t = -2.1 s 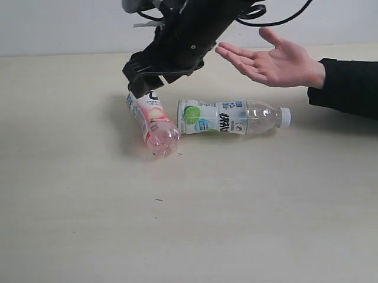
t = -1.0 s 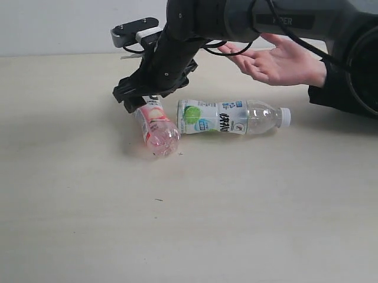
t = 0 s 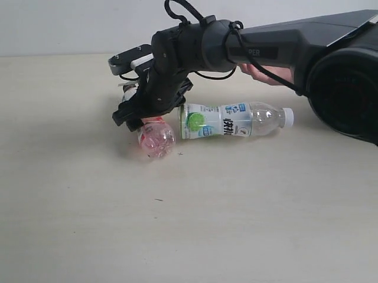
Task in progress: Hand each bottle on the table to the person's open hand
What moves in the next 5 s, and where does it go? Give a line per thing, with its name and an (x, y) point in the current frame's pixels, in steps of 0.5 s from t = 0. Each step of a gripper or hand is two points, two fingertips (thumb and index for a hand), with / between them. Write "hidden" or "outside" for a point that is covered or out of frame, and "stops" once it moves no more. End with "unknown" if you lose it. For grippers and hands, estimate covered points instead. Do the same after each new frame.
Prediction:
pink bottle with black cap: (146, 121) (149, 120) (136, 112) (151, 23) (222, 57) (265, 77) (266, 76) (266, 75) (283, 56) hidden hidden
clear bottle with lime label: (236, 120) (241, 121) (240, 113) (239, 110) (240, 117) stops
black robot gripper: (133, 130)/(170, 112) (136, 127)/(164, 114) (125, 120)/(154, 108) (129, 21)/(161, 8) (204, 57)/(234, 44) (248, 73)/(282, 60) (246, 58)/(291, 45) (243, 44)/(300, 31) outside outside outside
person's hand: (270, 45)/(234, 55) (270, 46)/(234, 55) (266, 47)/(227, 58) (256, 40)/(217, 54) (261, 49)/(221, 58) (264, 50)/(223, 60) (263, 39)/(223, 61) (263, 29)/(223, 62) (275, 9)/(242, 35) outside outside

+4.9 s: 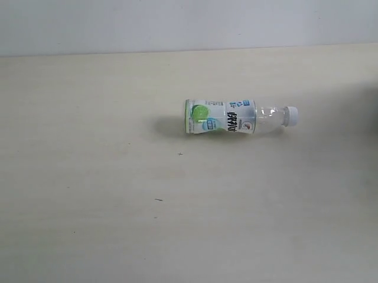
black robot gripper: outside outside outside outside outside outside outside outside outside (312, 163)/(304, 118) (277, 158)/(269, 126)
person's hand: outside outside outside outside outside (318, 1)/(279, 4) (253, 7)/(212, 25) (239, 21)/(202, 42) (240, 25)/(201, 44) stops

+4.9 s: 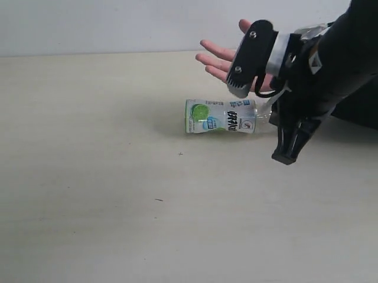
black robot gripper: (282, 154)/(275, 119) (254, 160)/(245, 136) (231, 157)/(225, 133) (222, 150)/(222, 123) (220, 140)/(224, 112) (223, 144)/(227, 115) (220, 143)/(224, 113) (219, 142)/(223, 113) (218, 145)/(223, 115) (218, 145)/(221, 116) (209, 132)/(215, 104)
person's hand: (241, 22)/(201, 42) (236, 29)/(200, 44) (237, 30)/(200, 43) (237, 31)/(200, 41) (237, 32)/(201, 40) (237, 34)/(202, 40) (237, 35)/(202, 40) (237, 36)/(203, 40) stops

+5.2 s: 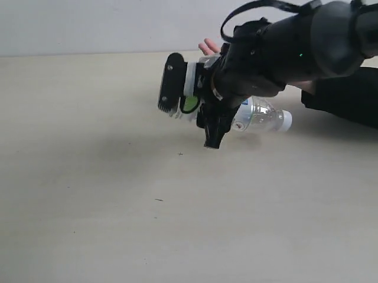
clear bottle with lime label: (230, 110) (246, 97) (263, 84) (267, 78) (253, 83) (248, 88) (246, 93) (245, 92) (238, 90) (233, 83) (228, 58)
black robot gripper: (203, 126)/(211, 96) (217, 100)/(236, 76) (232, 74)/(261, 57) (236, 61)/(271, 48) (225, 68)/(259, 56) (221, 74)/(255, 63) (219, 80)/(255, 68) (220, 74)/(262, 59) outside outside outside
person's hand: (237, 38)/(206, 40) (238, 47)/(205, 51) (238, 55)/(204, 62) (241, 62)/(204, 70) (249, 66)/(205, 73) (249, 68)/(206, 73) (248, 72)/(207, 77) (247, 69)/(205, 77) (241, 64)/(204, 79) (248, 60)/(210, 85) (245, 37)/(215, 72)

